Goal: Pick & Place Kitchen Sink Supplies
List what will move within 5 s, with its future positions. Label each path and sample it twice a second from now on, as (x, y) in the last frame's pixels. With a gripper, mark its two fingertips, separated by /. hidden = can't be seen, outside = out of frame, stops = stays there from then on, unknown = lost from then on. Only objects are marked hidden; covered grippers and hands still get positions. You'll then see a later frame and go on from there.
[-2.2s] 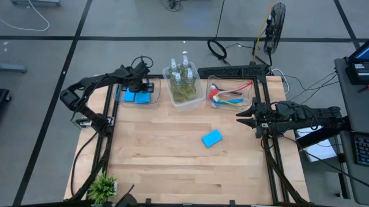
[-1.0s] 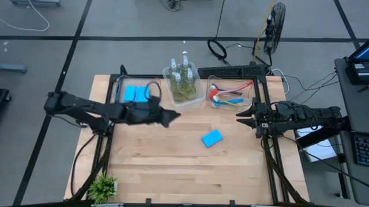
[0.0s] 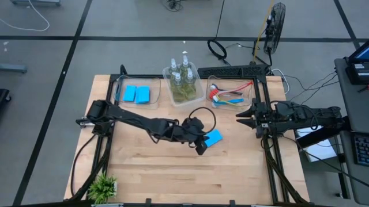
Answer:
blue sponge: (212, 138) (212, 138) (212, 138) (212, 138) (212, 138) (211, 139) (207, 141) (203, 117) (204, 104) (206, 101) (207, 99)
robot's left gripper: (207, 134)/(209, 137) (196, 136)/(199, 138) (187, 132)/(189, 135) (173, 128)/(175, 130) (170, 125)/(172, 128) (172, 126)/(174, 129) (174, 127)/(176, 130) (182, 131)/(184, 134) (194, 123)/(195, 126) (199, 115)/(203, 121) (200, 106)/(206, 114)
robot's right gripper: (236, 120)/(236, 116) (231, 136)/(230, 132) (228, 141)/(226, 135) (221, 141)/(218, 134) (219, 142)/(216, 135) (218, 140)/(217, 137) (213, 145)/(213, 145) (203, 128)/(203, 128) (205, 111)/(205, 111) (206, 108)/(206, 108) (208, 104)/(208, 104)

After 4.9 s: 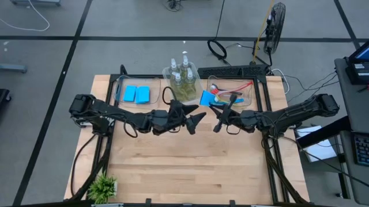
blue sponge: (207, 99) (207, 99) (206, 99) (200, 100) (182, 97) (164, 94) (147, 87) (144, 85) (148, 90) (151, 91) (152, 94)
robot's left gripper: (199, 106)/(205, 114) (201, 104)/(207, 110) (201, 99)/(207, 104) (203, 100)/(204, 101) (199, 95)/(199, 95) (164, 91)/(164, 91) (148, 88)/(148, 89) (143, 78)/(143, 78) (149, 87)/(149, 87) (152, 88)/(152, 88) (151, 93)/(152, 93)
robot's right gripper: (208, 105)/(208, 105) (208, 105)/(208, 105) (207, 107)/(207, 107) (205, 110)/(205, 110) (207, 120)/(207, 116) (221, 123)/(222, 117) (226, 120)/(227, 115) (227, 113)/(229, 109) stops

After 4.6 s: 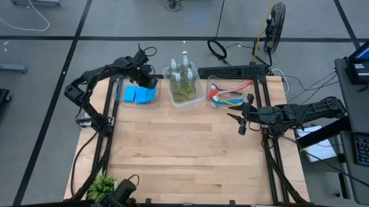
robot's left gripper: (152, 88)/(152, 89) (151, 93)/(152, 93) (149, 90)/(154, 91) (146, 82)/(151, 84) (161, 93)/(162, 100) (158, 105)/(159, 114) (139, 107)/(138, 115) (136, 115)/(134, 123) (138, 116)/(136, 125) (144, 120)/(142, 128) (144, 120)/(143, 128)
robot's right gripper: (227, 113)/(229, 108) (227, 113)/(229, 109) (227, 113)/(229, 109) (227, 113)/(229, 109) (227, 113)/(229, 109) (228, 115)/(229, 110) (238, 111)/(239, 106) (237, 121)/(238, 116) (238, 122)/(238, 118) (232, 126)/(232, 122) (232, 126)/(232, 122)

